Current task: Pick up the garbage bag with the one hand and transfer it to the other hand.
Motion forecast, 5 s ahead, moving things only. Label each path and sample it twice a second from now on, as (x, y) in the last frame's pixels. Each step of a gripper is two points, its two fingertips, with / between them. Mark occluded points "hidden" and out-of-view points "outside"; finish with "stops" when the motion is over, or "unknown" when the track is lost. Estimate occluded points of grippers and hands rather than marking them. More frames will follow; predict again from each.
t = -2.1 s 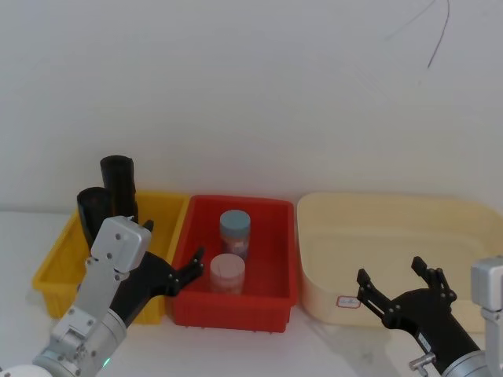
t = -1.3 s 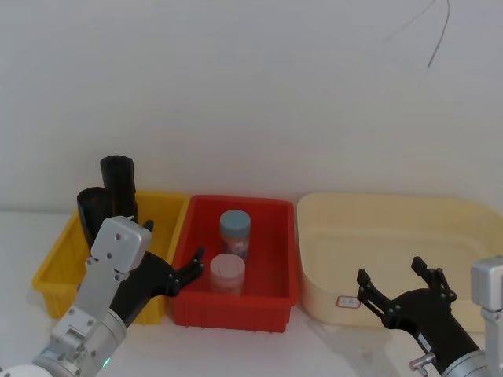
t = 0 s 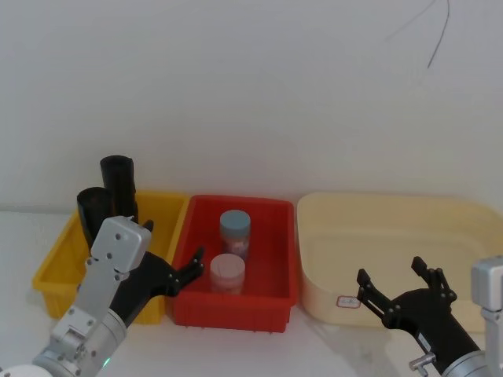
robot's right gripper: (361, 273)/(413, 259) (360, 269)/(412, 256) (348, 238)/(395, 221) (319, 211)/(359, 189) (280, 200)/(310, 175) (228, 209)/(251, 180) (220, 216)/(241, 184) (238, 225)/(260, 193) (241, 245)/(262, 215) (234, 261)/(255, 229) (229, 271)/(249, 239)

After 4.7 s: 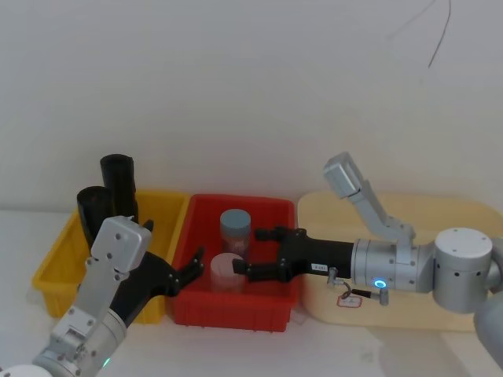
robot's left gripper: (155, 223)/(203, 251) (155, 223)/(203, 251) (155, 223)/(203, 251) (155, 223)/(203, 251) (155, 223)/(203, 251) (155, 223)/(203, 251) (155, 223)/(203, 251) (155, 223)/(203, 251) (142, 193)/(193, 220) (90, 137)/(145, 164) (55, 154)/(108, 179)
robot's right gripper: (233, 265)/(253, 234) (225, 274)/(245, 242) (218, 278)/(237, 246) (214, 279)/(233, 248) (211, 281)/(231, 249) (211, 280)/(230, 249) (214, 274)/(226, 254) stops

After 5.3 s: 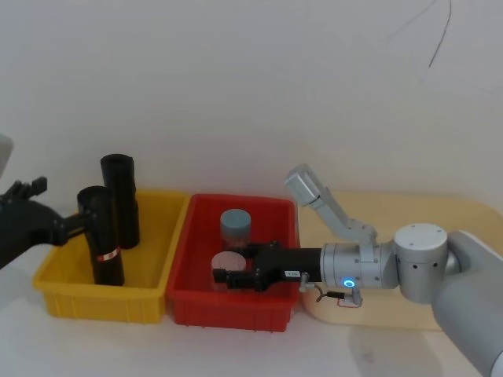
pink-lidded toothpick jar: (229, 274) (229, 274) (229, 274) (229, 274) (229, 274) (229, 274) (229, 274) (229, 274) (235, 264) (251, 239) (273, 213)
robot's left gripper: (48, 183)/(99, 208) (49, 217)/(95, 242) (66, 221)/(108, 247) (65, 223)/(106, 248) (78, 225)/(115, 249) (95, 221)/(130, 245) (104, 222)/(138, 245) (111, 224)/(138, 244) (117, 228)/(133, 240) stops
robot's right gripper: (214, 274)/(226, 254) (214, 274)/(226, 254) (214, 274)/(226, 254) (214, 274)/(226, 254) (214, 274)/(226, 254) (214, 274)/(226, 254) (214, 274)/(226, 254) (214, 274)/(226, 254) (214, 274)/(227, 253) (225, 244)/(239, 223) (258, 205)/(276, 184)

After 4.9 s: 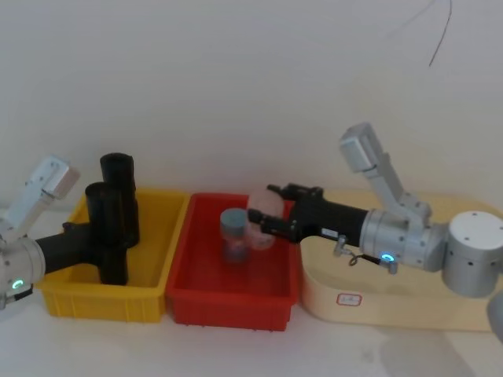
pink-lidded toothpick jar: (263, 219) (312, 191) (363, 187) (385, 225) (378, 231) stops
black garbage bag roll: (108, 235) (108, 235) (108, 235) (108, 233) (107, 226) (108, 192) (109, 132) (136, 101) (191, 104) (210, 114) (214, 116)
robot's left gripper: (118, 228)/(133, 239) (118, 228)/(133, 239) (118, 228)/(133, 239) (118, 228)/(133, 239) (118, 226)/(133, 237) (118, 179)/(134, 191) (128, 123)/(142, 136) (160, 94)/(170, 108) (213, 100)/(222, 112) (230, 111)/(238, 123) (234, 114)/(241, 126)
robot's right gripper: (251, 212)/(268, 190) (298, 183)/(320, 162) (354, 171)/(379, 153) (375, 179)/(410, 158) (381, 182)/(421, 159) (383, 183)/(423, 160) (376, 184)/(415, 159) (346, 194)/(379, 164) (311, 200)/(340, 168) (306, 190)/(336, 159) (311, 179)/(340, 152)

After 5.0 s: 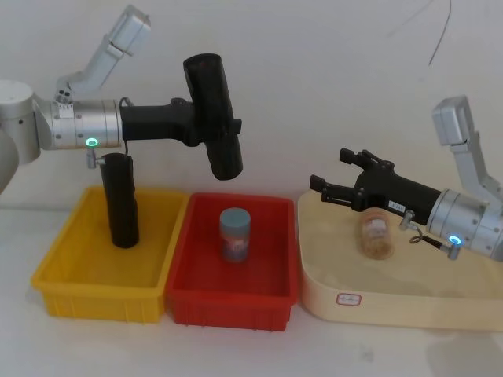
robot's right gripper: (311, 179)/(340, 152) (303, 169)/(331, 144) (292, 153)/(320, 126) (283, 136)/(310, 109) (272, 125)/(299, 98) (260, 115)/(287, 88) (249, 108)/(275, 81) (243, 105)/(269, 77) (249, 112)/(275, 87) (244, 95)/(268, 69) (236, 89)/(260, 63)

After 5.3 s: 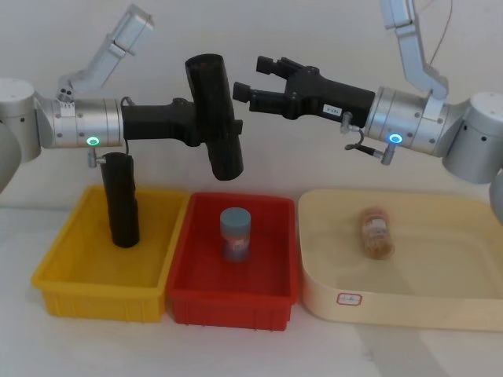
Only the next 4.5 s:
robot's right gripper: (233, 88)/(256, 61) (229, 85)/(253, 58) (229, 86)/(253, 58) (229, 86)/(253, 59) (220, 85)/(244, 58) (211, 86)/(236, 58) (203, 87)/(228, 58) (194, 88)/(218, 59) (185, 90)/(208, 62) (177, 91)/(200, 62)

